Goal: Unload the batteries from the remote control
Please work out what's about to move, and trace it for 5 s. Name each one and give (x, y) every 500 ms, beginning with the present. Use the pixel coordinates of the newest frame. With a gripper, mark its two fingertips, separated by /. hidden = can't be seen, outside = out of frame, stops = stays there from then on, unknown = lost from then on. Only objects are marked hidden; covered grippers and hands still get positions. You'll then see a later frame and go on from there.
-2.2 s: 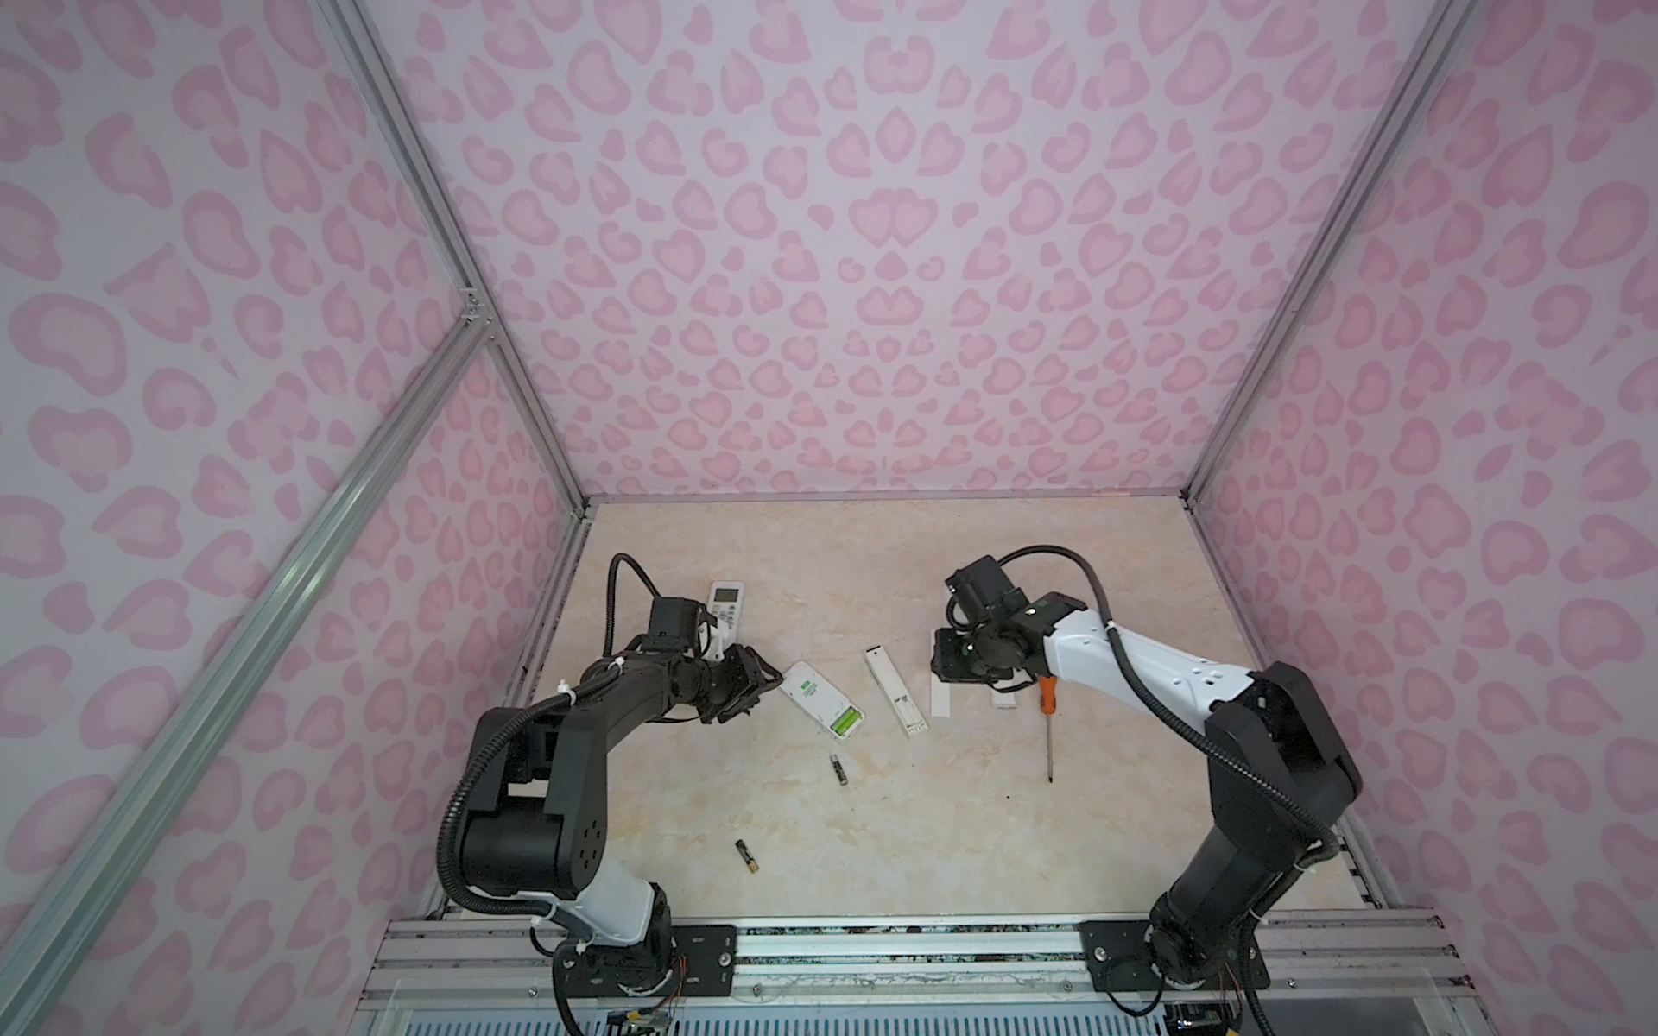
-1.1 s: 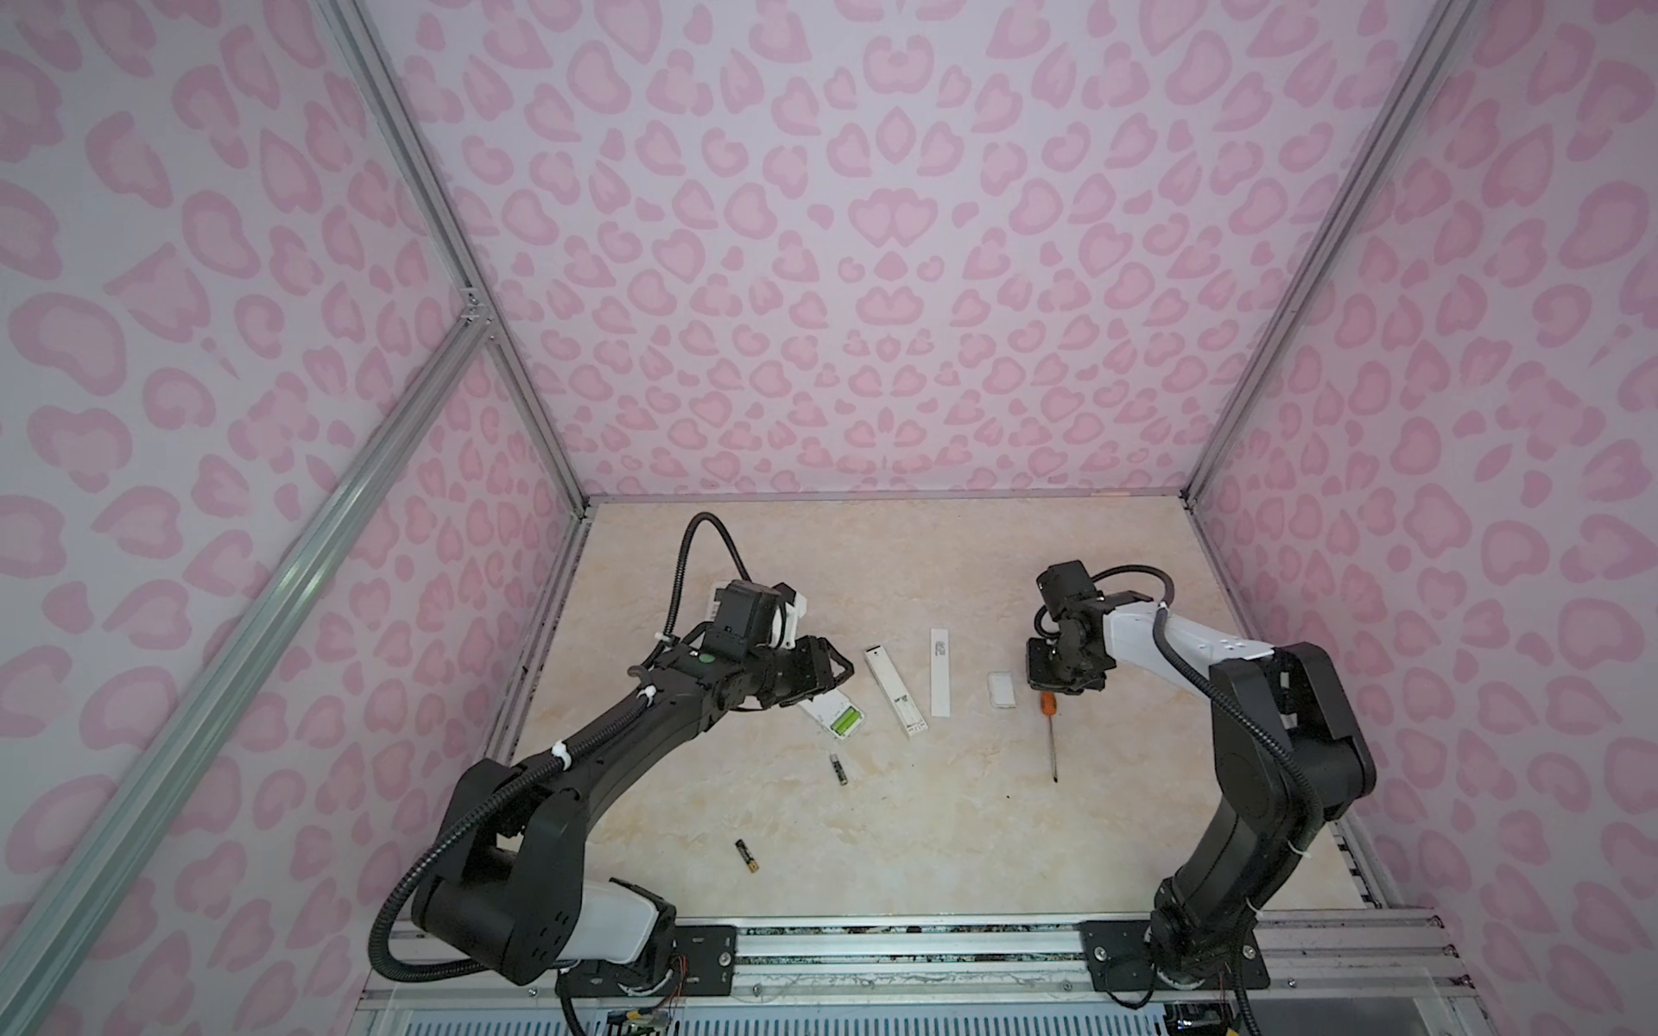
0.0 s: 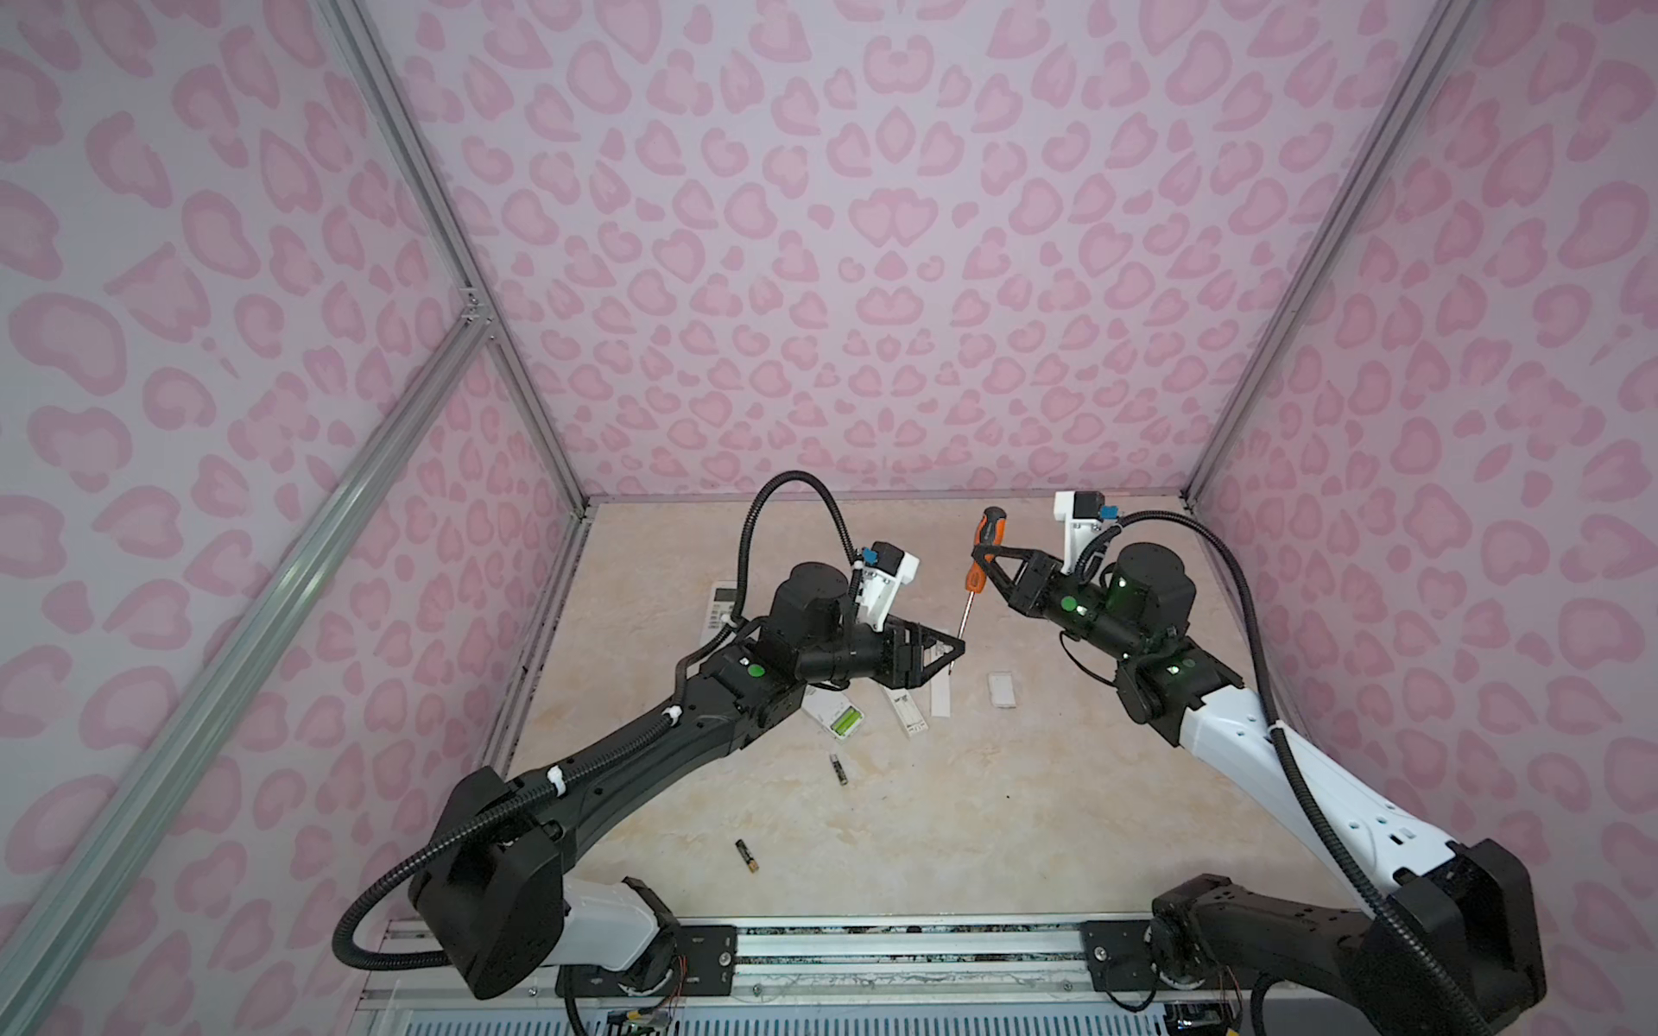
orange-handled screwdriver: (974, 580) (938, 565) (917, 560) (908, 578) (904, 598) (858, 653) stops
robot's left gripper: (938, 637)/(962, 646) (938, 631)/(941, 633) (916, 623)/(917, 623) (900, 635)/(902, 636) (866, 633)/(889, 646) (744, 685)/(787, 679) (787, 715)/(803, 700) (804, 700)/(813, 690) (803, 705)/(817, 689) (814, 713)/(828, 697) (817, 710)/(830, 695)
robot's right gripper: (976, 551)/(981, 552) (940, 535)/(942, 536) (937, 514)/(956, 522) (908, 530)/(930, 540) (906, 546)/(916, 551) (848, 597)/(861, 594) (861, 615)/(875, 611) (859, 620)/(873, 617) (848, 620)/(862, 615) stops

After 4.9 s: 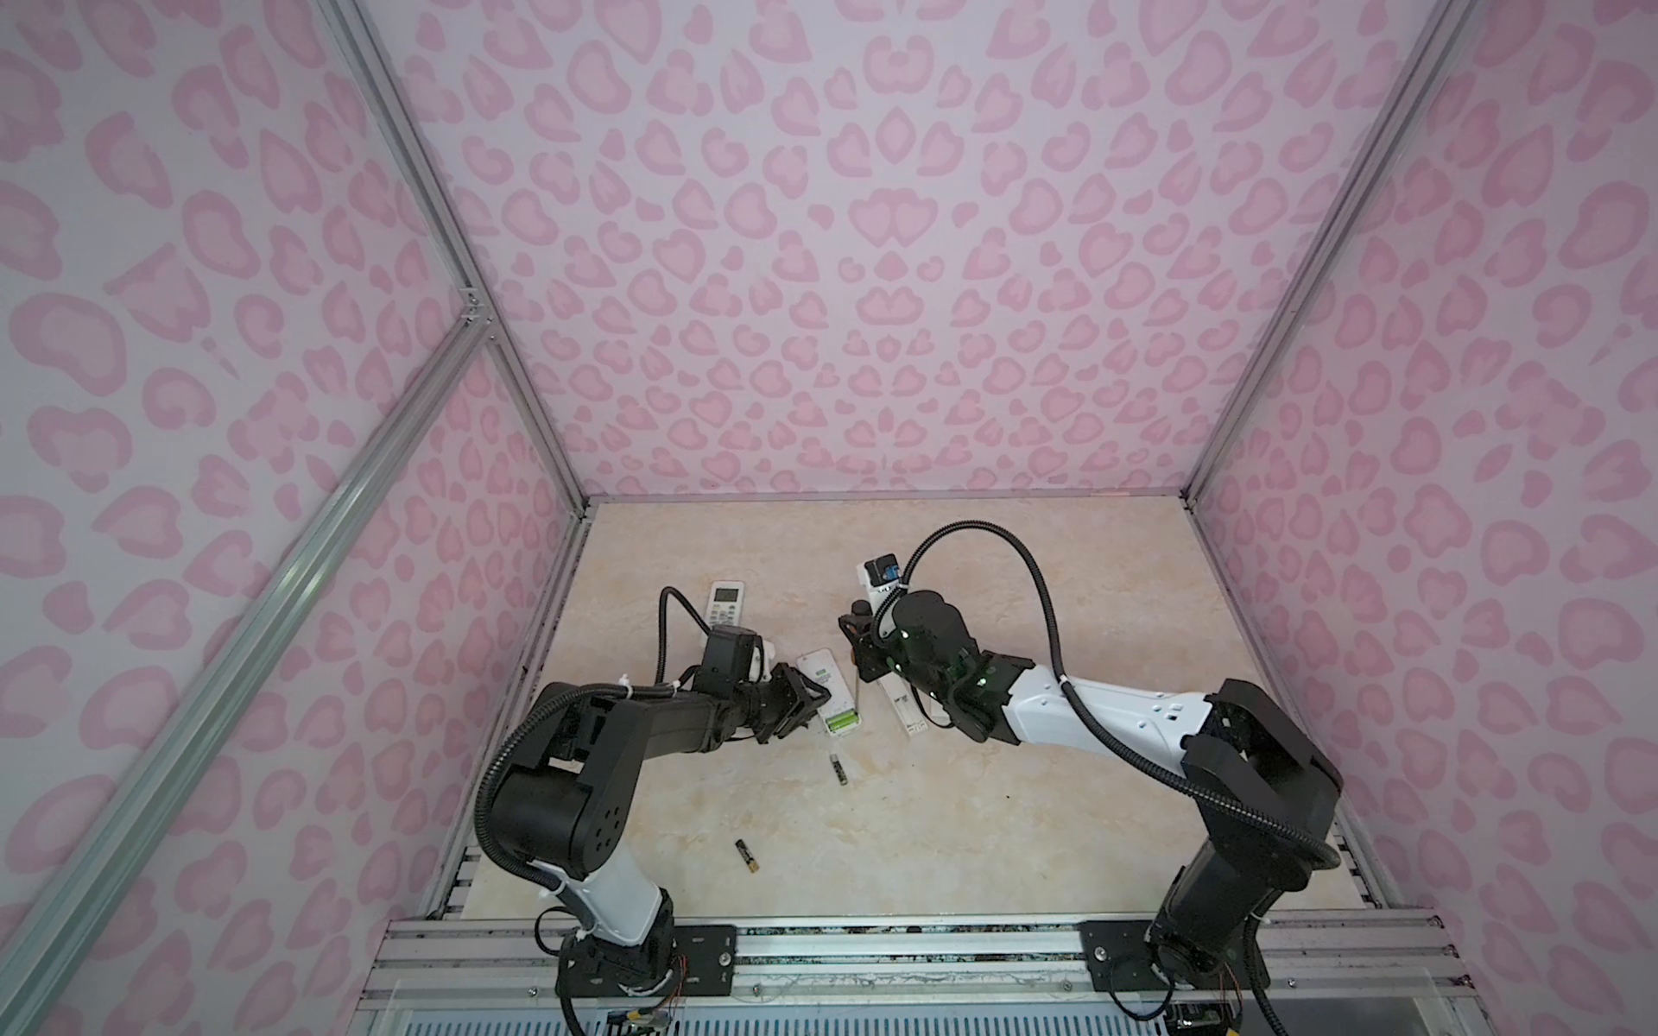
orange-handled screwdriver: (858, 663) (860, 663) (863, 660) (865, 660) (868, 660) (870, 660) (872, 660) (879, 662) (887, 663) stops
robot's right gripper: (845, 619)/(858, 613) (846, 618)/(860, 612) (848, 616)/(863, 611) (850, 618)/(865, 612) (853, 617)/(867, 611) (851, 618)/(865, 612) (858, 617)/(874, 614) (872, 615)/(888, 614) (882, 614)/(897, 614) (893, 613)/(908, 615) (901, 613)/(915, 616)

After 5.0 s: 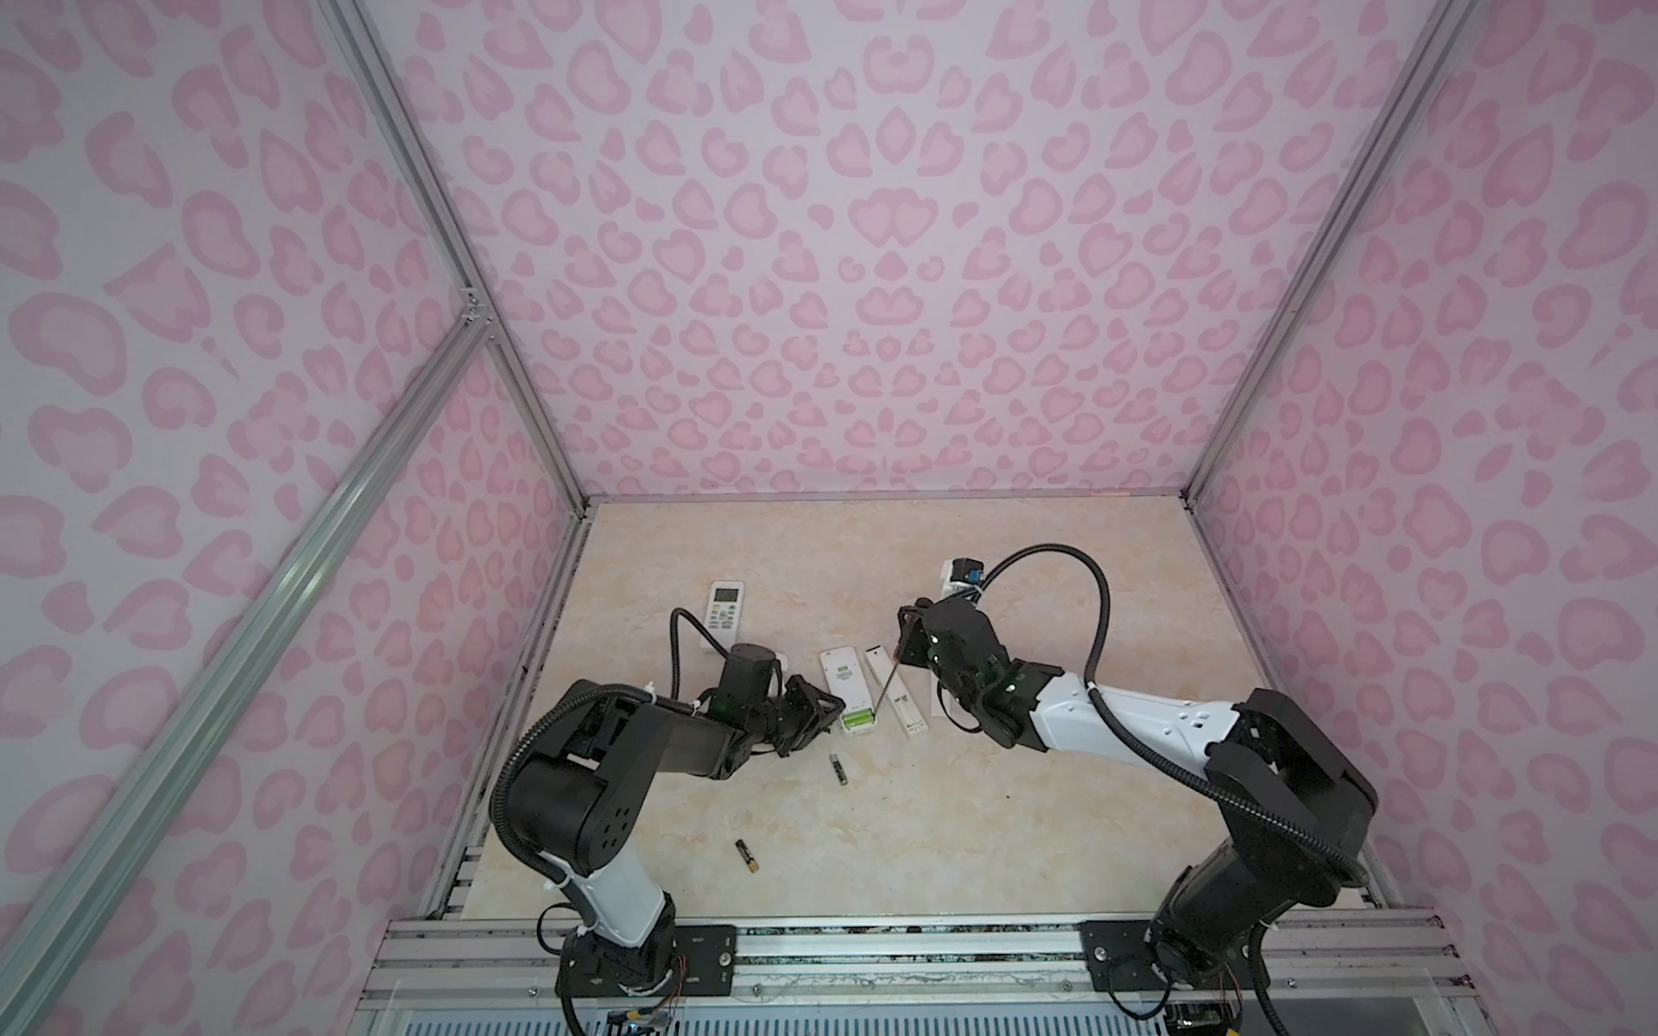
orange-handled screwdriver: (896, 663) (899, 663) (895, 661) (884, 658) (894, 659) (882, 658) (858, 658) (851, 662) (859, 664) (875, 667) (885, 673)
green battery: (860, 723) (860, 723) (860, 723) (860, 723) (860, 723) (861, 721) (864, 720) (867, 720) (873, 719) (887, 726) (894, 733)
robot's left gripper: (836, 721)/(843, 712) (836, 720)/(843, 711) (836, 719)/(843, 711) (836, 721)/(843, 713) (837, 719)/(845, 709) (819, 714)/(829, 704) (809, 727)/(821, 714) (814, 704)/(829, 687) (827, 693)/(842, 676) stops
robot's right gripper: (901, 613)/(915, 616) (907, 611)/(920, 616) (908, 612)/(922, 616) (900, 603)/(913, 608) (920, 603)/(933, 607) (890, 604)/(905, 605) (839, 619)/(853, 615) (834, 625)/(849, 620) (835, 621)/(850, 614) (849, 620)/(864, 612) (862, 619)/(878, 612)

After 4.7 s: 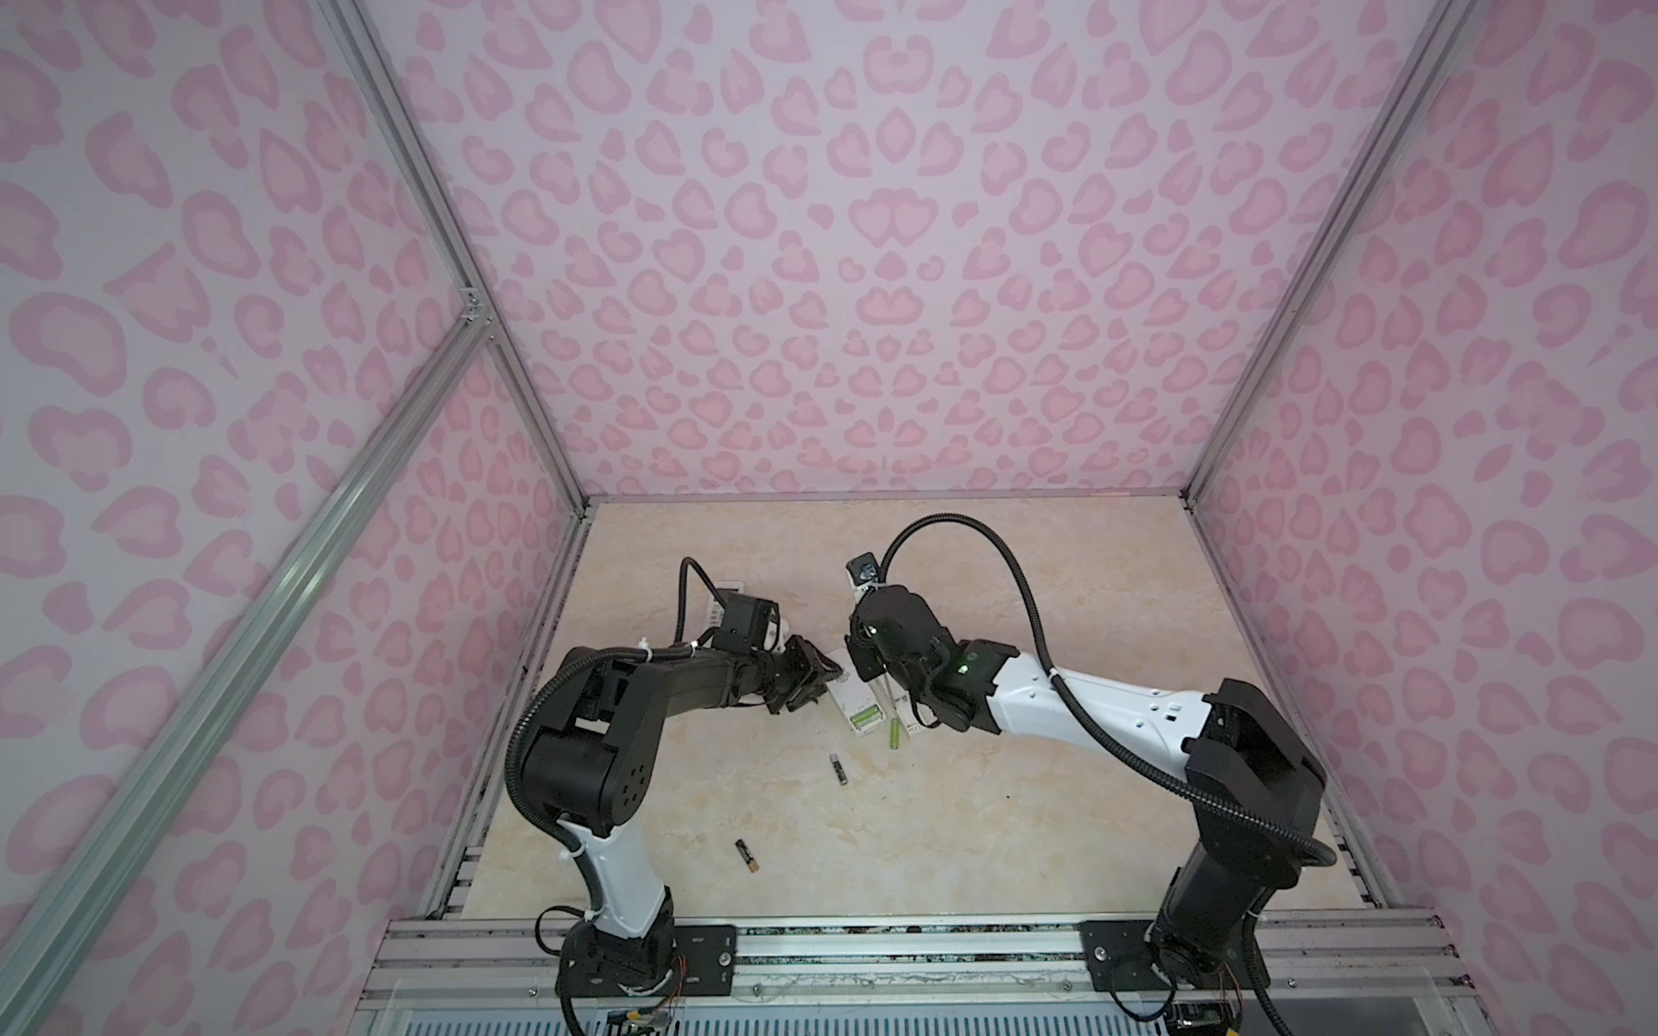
orange-handled screwdriver: (881, 668) (888, 675) (884, 661) (883, 654) (864, 649) (848, 652) (845, 658) (850, 660) stops
robot's left gripper: (824, 688)/(839, 672) (811, 691)/(827, 675) (812, 704)/(827, 689) (840, 668)/(854, 654) (829, 661)/(844, 648) (811, 697)/(826, 684) (805, 729)/(820, 715) (820, 733)/(835, 720) (823, 733)/(837, 720) (833, 732)/(842, 723) (837, 728)/(844, 720)
robot's right gripper: (854, 619)/(870, 611) (868, 629)/(884, 623) (865, 609)/(881, 604) (879, 608)/(894, 604) (845, 606)/(859, 601) (825, 614)/(837, 606) (822, 624)/(832, 614) (828, 629)/(838, 618) stops

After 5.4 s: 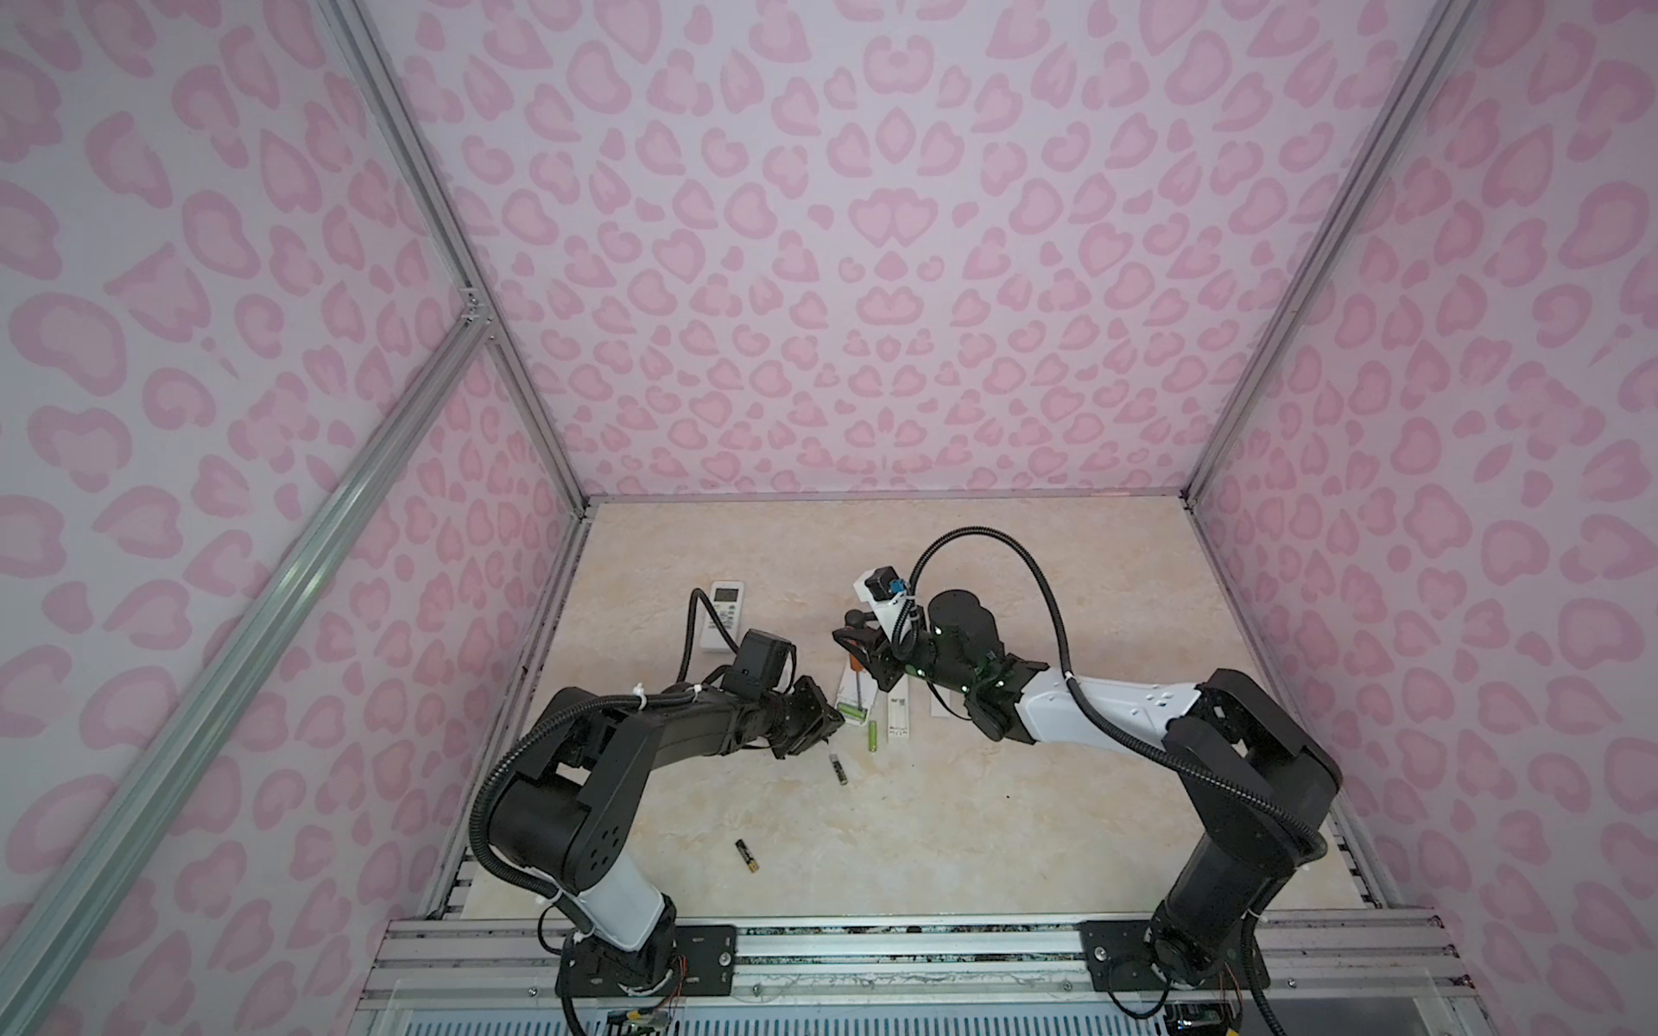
orange-handled screwdriver: (858, 663) (863, 655) (863, 655) (863, 655) (869, 652) (876, 650) (916, 659) (1040, 724) (1064, 771) stops
green battery: (852, 710) (852, 712) (850, 715) (845, 717) (839, 726) (833, 734) stops
robot's left gripper: (837, 728)/(844, 720) (836, 727)/(844, 720) (836, 727)/(843, 720) (826, 731)/(833, 724) (815, 735)/(821, 728) (811, 734)/(817, 728) (800, 724)/(809, 716) (772, 692)/(791, 681) (718, 677)/(752, 661) (684, 646)/(731, 629) (690, 627)/(738, 613)
robot's right gripper: (836, 634)/(846, 623) (850, 618)/(862, 613) (856, 616)/(868, 613) (856, 617)/(867, 614) (847, 617)/(858, 613) (841, 620)/(853, 615) (906, 600)/(920, 597) (1058, 684)/(1075, 688) (1061, 721)/(1078, 726) (1059, 709)/(1084, 715) (1052, 657)/(1083, 663)

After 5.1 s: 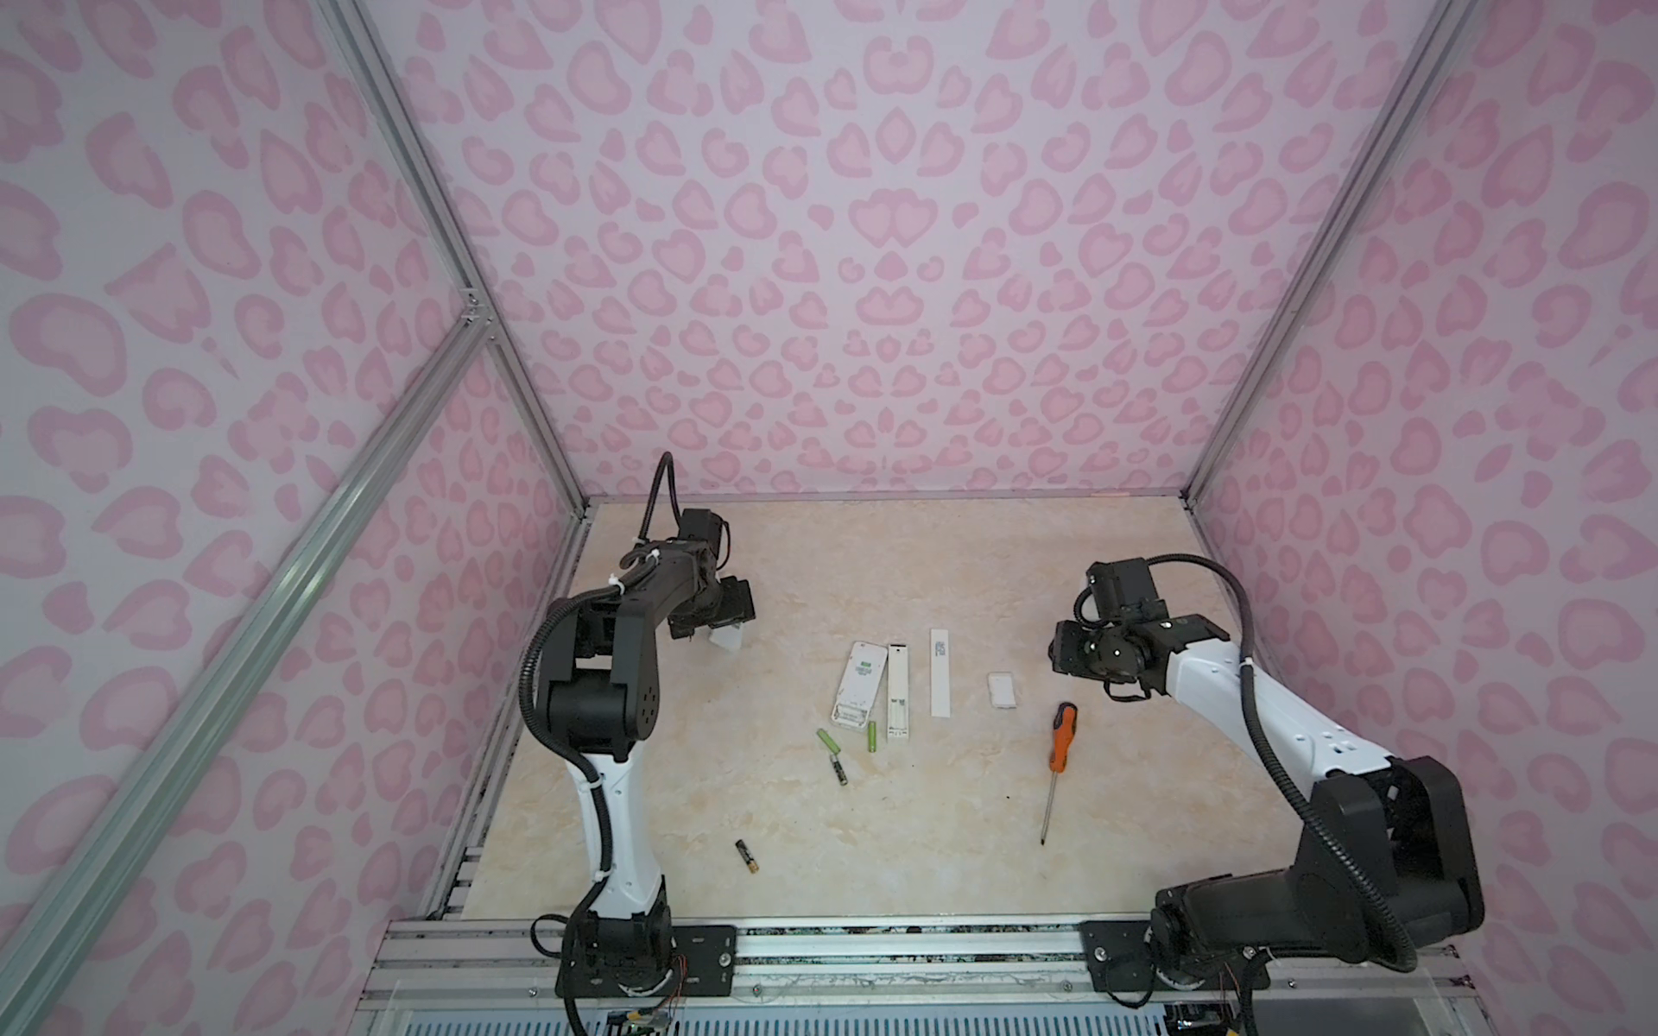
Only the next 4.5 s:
small white remote with display: (728, 619) (738, 629) (749, 638) (759, 647) (796, 643) (809, 638) (811, 637) (806, 644) (792, 667) (800, 684)
robot's left gripper: (697, 628)/(745, 615) (706, 627)/(741, 620) (711, 637)/(741, 628) (752, 657)/(779, 640) (800, 658)/(824, 637) (809, 665)/(832, 642) (808, 659)/(831, 637) (774, 647)/(798, 619) (772, 665)/(789, 633) (783, 662)/(786, 655)
robot's right gripper: (1051, 652)/(1082, 658) (1048, 653)/(1079, 659) (1017, 654)/(1046, 659) (889, 661)/(913, 663) (829, 681)/(852, 682) (814, 666)/(834, 667) (817, 665)/(824, 665) (825, 672)/(833, 669) (826, 698)/(831, 690) (824, 701)/(828, 692)

